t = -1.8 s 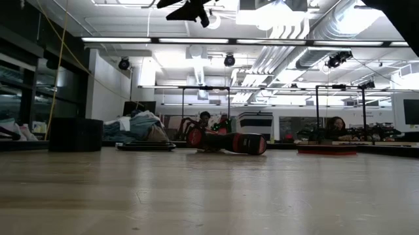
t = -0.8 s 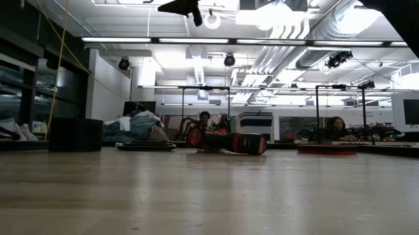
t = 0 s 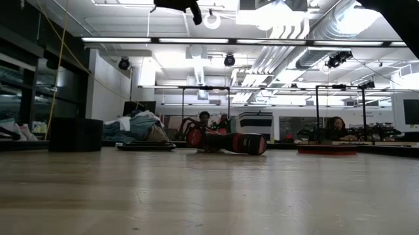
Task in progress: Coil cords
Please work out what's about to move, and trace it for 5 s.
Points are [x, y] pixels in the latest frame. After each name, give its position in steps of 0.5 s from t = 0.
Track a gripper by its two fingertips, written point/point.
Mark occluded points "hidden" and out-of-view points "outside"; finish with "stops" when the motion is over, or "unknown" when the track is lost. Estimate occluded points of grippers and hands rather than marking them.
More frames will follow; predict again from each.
gray cord: [153, 9] hidden hidden hidden hidden hidden hidden [27, 18] [161, 64] [132, 35] hidden
robot's right gripper: [154, 1]/[155, 2] outside outside outside outside outside outside outside outside outside outside

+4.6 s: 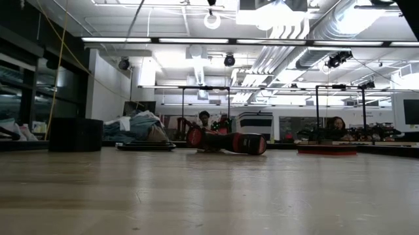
gray cord: [130, 31] hidden hidden [173, 30] [168, 27] [171, 25] [169, 24] [169, 25] [168, 25] [160, 21] [146, 14]

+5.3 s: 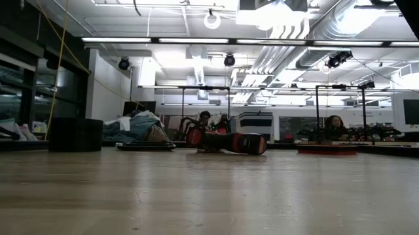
gray cord: [136, 8] hidden [90, 12] [175, 29] [117, 40] [142, 61] [141, 75] [185, 55] [180, 65] [181, 73] [182, 73]
black spool: hidden hidden hidden hidden hidden hidden [149, 12] [168, 12] [164, 6] [166, 2] [167, 2]
robot's left gripper: outside outside outside outside outside outside [144, 5]/[144, 5] [163, 8]/[163, 8] [159, 1]/[159, 1] stops
robot's right gripper: outside outside outside outside/[141, 5] [149, 16]/[159, 27] [160, 10]/[168, 18] outside outside outside outside outside

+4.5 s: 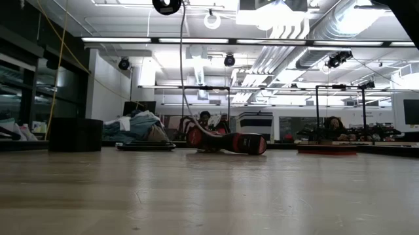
gray cord: [181, 73] [182, 73] [183, 73] [183, 73] [185, 72] [180, 72] [181, 69] [188, 68] [190, 68] [194, 72] [184, 78]
black spool: [166, 2] [167, 2] [168, 1] [169, 1] [168, 1] [167, 4] [168, 9] [171, 10] [173, 6] [172, 13] [169, 28]
robot's left gripper: outside outside outside outside outside outside [162, 7]/[162, 7] [163, 11]/[163, 11] [167, 5]/[167, 5] [166, 5]/[166, 5] [162, 18]/[162, 18]

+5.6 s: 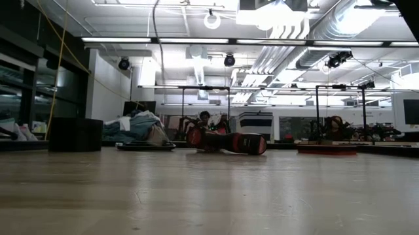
gray cord: [162, 69] [144, 38] hidden [115, 9] hidden hidden hidden hidden hidden hidden hidden

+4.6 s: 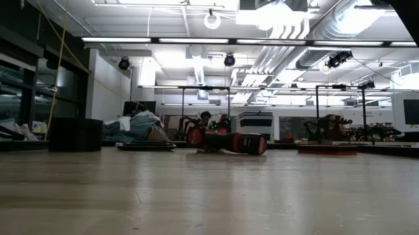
gray cord: hidden hidden hidden hidden hidden hidden hidden [153, 6] [174, 11] [187, 10] [183, 8]

